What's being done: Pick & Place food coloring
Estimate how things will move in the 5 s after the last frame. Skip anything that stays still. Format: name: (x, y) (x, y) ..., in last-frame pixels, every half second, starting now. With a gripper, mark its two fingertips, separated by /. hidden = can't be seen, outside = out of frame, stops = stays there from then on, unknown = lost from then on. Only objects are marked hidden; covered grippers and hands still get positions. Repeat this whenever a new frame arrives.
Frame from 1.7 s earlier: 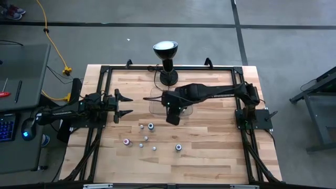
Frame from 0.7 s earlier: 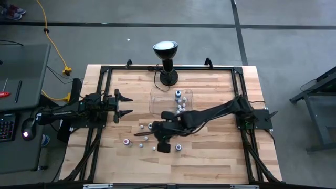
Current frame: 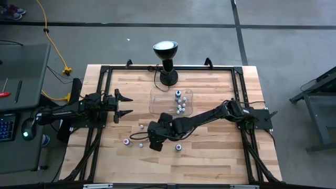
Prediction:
robot's right gripper: (152, 135)/(155, 127) (150, 132)/(154, 124) (148, 129)/(152, 122) (149, 128)/(152, 122) (149, 127)/(151, 123) (149, 128)/(150, 125) (147, 126)/(149, 122) (151, 115)/(153, 111) (162, 101)/(164, 97) (162, 99)/(164, 96) (159, 98)/(162, 96)

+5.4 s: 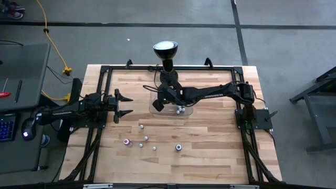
robot's right gripper: (159, 95)/(161, 92) (157, 95)/(160, 93) (157, 94)/(159, 91) (156, 96)/(158, 93) (156, 96)/(159, 92) (152, 98)/(157, 92) (159, 97)/(163, 91) (160, 117)/(161, 108) (155, 135)/(154, 126) (158, 150)/(156, 142) (156, 153)/(155, 145)

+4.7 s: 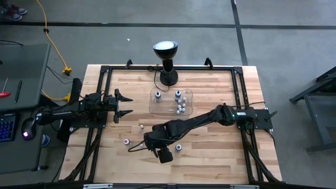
robot's right gripper: (159, 152)/(157, 144) (155, 153)/(154, 145) (154, 152)/(153, 144) (154, 151)/(153, 144) (155, 151)/(154, 146) (155, 151)/(154, 149) (152, 148)/(152, 147) (150, 133)/(150, 132) (154, 113)/(155, 112) (161, 102)/(162, 101) (164, 104)/(165, 103)

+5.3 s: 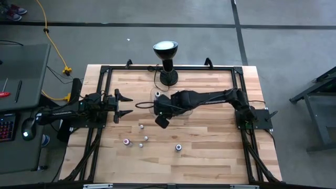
robot's right gripper: (166, 112)/(166, 111) (169, 108)/(170, 107) (170, 105)/(171, 104) (168, 104)/(169, 103) (166, 105)/(167, 104) (166, 106)/(168, 104) (166, 106)/(169, 103) (164, 105)/(169, 100) (163, 110)/(167, 104) (164, 130)/(165, 123) (157, 134)/(156, 125)

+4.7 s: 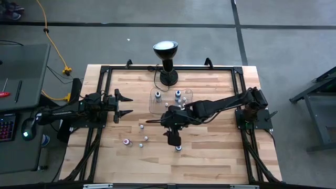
robot's right gripper: (164, 134)/(164, 126) (152, 136)/(150, 127) (149, 141)/(147, 133) (145, 145)/(143, 138) (140, 148)/(138, 140) (142, 148)/(140, 141) stops

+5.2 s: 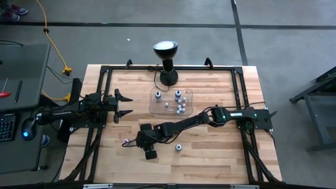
robot's right gripper: (141, 147)/(141, 143) (140, 147)/(140, 145) (140, 147)/(139, 146) (139, 144)/(139, 142) (147, 130)/(147, 129) (159, 111)/(160, 110) (165, 106)/(166, 104) (171, 104)/(172, 103) (173, 100)/(174, 100) stops

